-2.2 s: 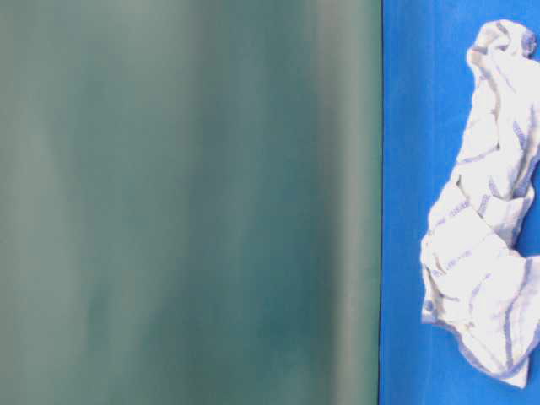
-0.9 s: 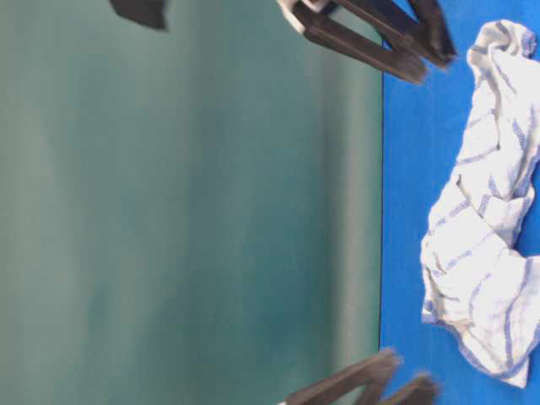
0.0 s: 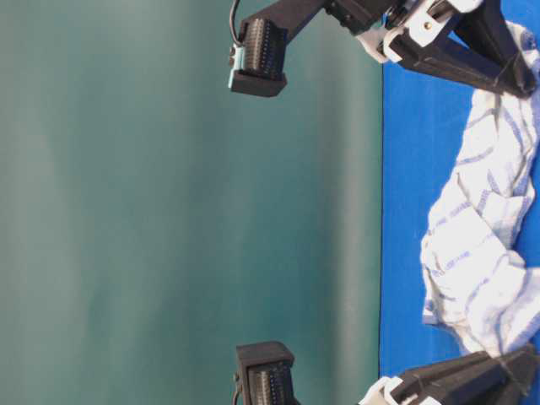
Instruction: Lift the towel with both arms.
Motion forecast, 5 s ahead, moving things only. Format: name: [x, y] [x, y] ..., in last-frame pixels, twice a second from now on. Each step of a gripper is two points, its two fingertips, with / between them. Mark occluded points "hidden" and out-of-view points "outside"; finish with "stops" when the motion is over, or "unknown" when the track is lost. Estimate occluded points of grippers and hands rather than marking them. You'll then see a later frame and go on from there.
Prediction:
white towel with blue stripes: [489, 216] [452, 219] [268, 240] [178, 228] [89, 215] [401, 308] [499, 305] [499, 305] [500, 306] [500, 307] [469, 299]
left gripper: [532, 348]/[537, 359] [411, 346]/[413, 354] [89, 403]/[97, 403] outside outside outside [39, 390]/[46, 397] outside outside outside outside
right gripper: [525, 94]/[533, 88] [418, 105]/[424, 99] [166, 108]/[173, 103] outside outside outside [83, 115]/[91, 110] [314, 164]/[322, 159] [485, 200]/[497, 193] [510, 222]/[533, 214] [481, 207]/[494, 199]

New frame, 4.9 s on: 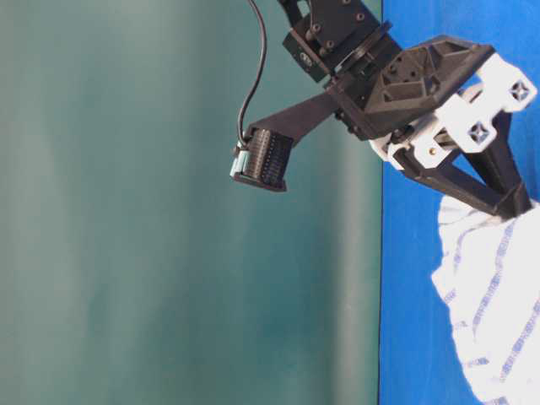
white towel with blue stripes: [499, 302] [357, 287] [191, 261] [51, 231] [20, 222] [315, 242] [489, 255] stops
left gripper: outside outside outside [38, 348]/[44, 355] outside outside [108, 354]/[116, 361] [242, 357]/[262, 372] [454, 360]/[493, 390] [503, 359]/[538, 389] [534, 369]/[538, 379]
right gripper: [516, 216]/[530, 208] [351, 172]/[361, 166] [152, 124]/[160, 118] [8, 91]/[17, 86] outside outside [103, 108]/[111, 102] [243, 120]/[259, 113] [465, 140]/[492, 131] [528, 149]/[538, 131] [530, 151]/[538, 144]

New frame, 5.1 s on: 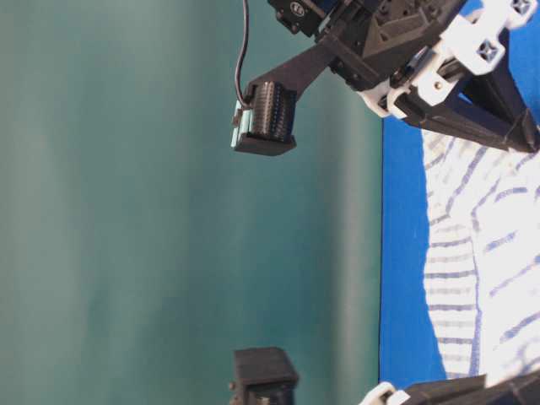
white towel with blue stripes: [489, 255] [408, 249] [219, 187] [106, 176] [69, 163] [258, 212] [433, 247] [486, 243] stops
left gripper: [538, 371]/[538, 377] [359, 364]/[365, 370] [95, 348]/[102, 356] outside outside outside outside [165, 341]/[177, 352] [360, 370]/[397, 398] [487, 381]/[530, 403] [500, 382]/[520, 392]
right gripper: [530, 152]/[538, 147] [363, 145]/[370, 138] [99, 123]/[107, 118] outside outside outside outside [138, 110]/[147, 104] [380, 133]/[395, 127] [521, 147]/[538, 143] [534, 155]/[538, 149]

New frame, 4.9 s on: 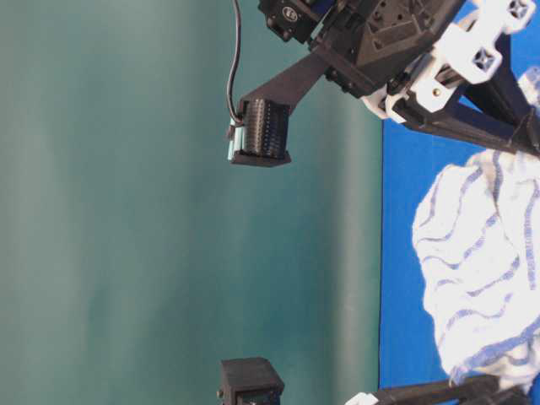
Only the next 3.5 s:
white towel with blue stripes: [487, 245] [461, 249] [352, 247] [193, 225] [153, 216] [183, 224] [493, 236] [493, 236]
left gripper: [498, 381]/[523, 392] [437, 380]/[444, 388] [246, 370]/[253, 377] outside outside outside outside [96, 341]/[104, 348]
right gripper: [535, 154]/[538, 149] [455, 155]/[462, 149] [253, 142]/[260, 135] outside outside outside outside [65, 105]/[73, 100]

